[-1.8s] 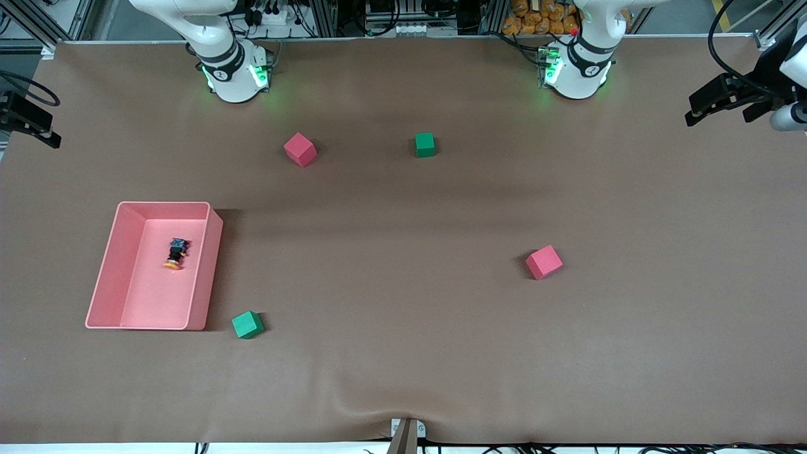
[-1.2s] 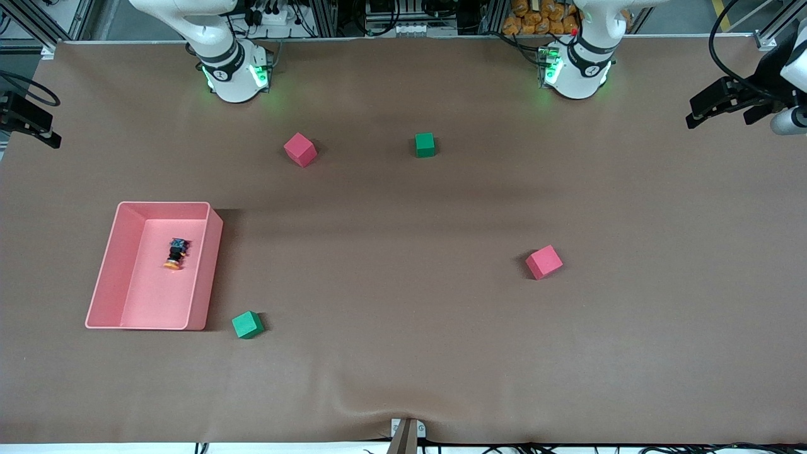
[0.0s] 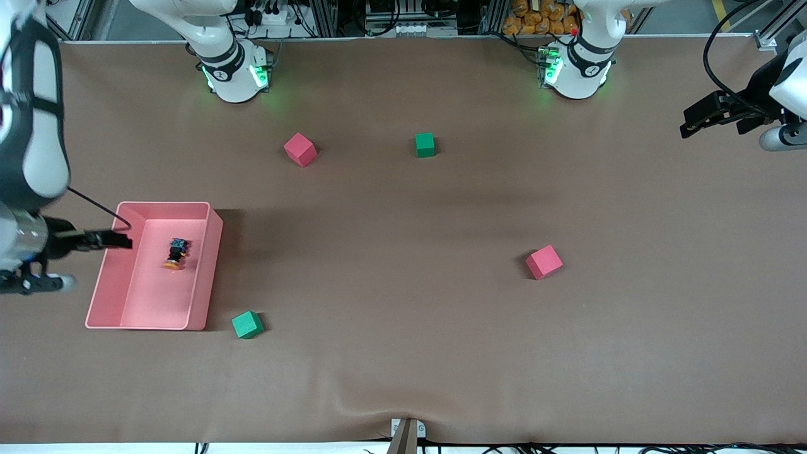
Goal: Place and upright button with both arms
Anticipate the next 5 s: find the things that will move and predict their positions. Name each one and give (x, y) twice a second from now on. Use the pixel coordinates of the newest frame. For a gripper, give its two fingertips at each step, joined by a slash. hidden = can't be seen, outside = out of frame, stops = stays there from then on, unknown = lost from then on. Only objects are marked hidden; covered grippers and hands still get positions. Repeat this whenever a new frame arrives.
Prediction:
black push button with orange cap: (177, 253) (177, 253) (177, 253) (170, 252) (162, 251) (154, 250) (245, 252) (359, 254) (415, 249) (436, 244) (435, 243)
robot's right gripper: (89, 246)/(129, 244) (119, 261)/(153, 261) (143, 265)/(174, 266) (156, 265)/(185, 266) (164, 267)/(178, 267) (144, 266)/(158, 265) (211, 271)/(228, 272) (344, 276)/(360, 279) (410, 256)/(425, 257) (425, 254)/(440, 253) (417, 254)/(447, 253)

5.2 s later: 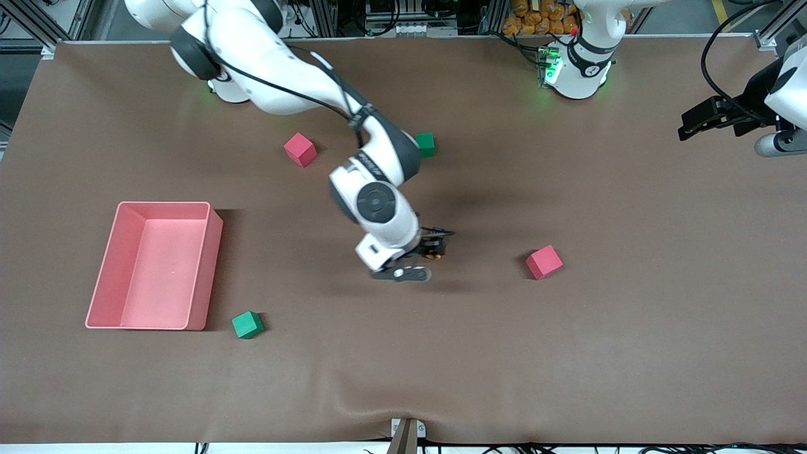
robot's left gripper: (682, 137)/(733, 132) (678, 141)/(728, 137) (607, 181)/(653, 178) (508, 208)/(549, 210) (443, 236)/(477, 242) (433, 242)/(466, 248) (432, 243)/(465, 252) (423, 234)/(451, 242) (422, 232)/(446, 237) stops
robot's right gripper: (399, 254)/(434, 255) (279, 258)/(319, 263) (147, 233)/(189, 246) (66, 184)/(115, 201) (24, 157)/(75, 171) (25, 157)/(78, 165) (31, 153)/(84, 160) (30, 151)/(83, 158) (32, 152)/(85, 158) stops

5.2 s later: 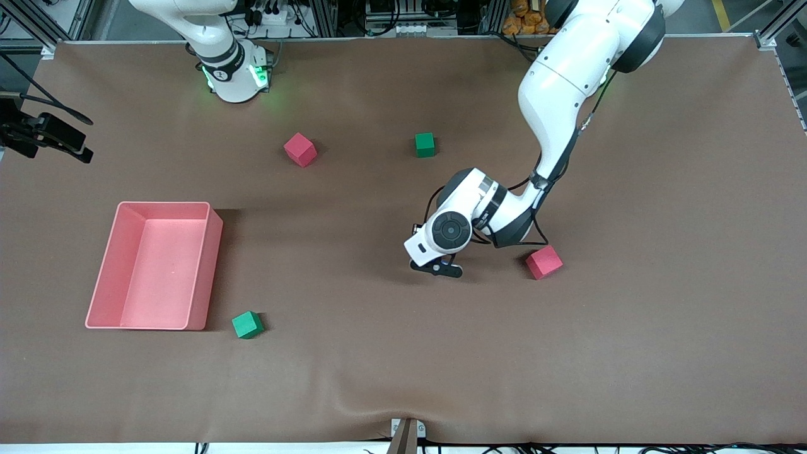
black push button with orange cap: hidden hidden hidden (403, 235) (386, 224) (376, 217) (375, 215) stops
robot's left gripper: (427, 234)/(445, 237) (431, 235)/(444, 238) (424, 237)/(438, 238) (405, 235)/(419, 230) (377, 226)/(390, 220) (370, 224)/(384, 220) (370, 223)/(384, 221) (369, 222)/(390, 217) (355, 181)/(382, 167) (372, 145)/(402, 120) (501, 170)/(544, 142)

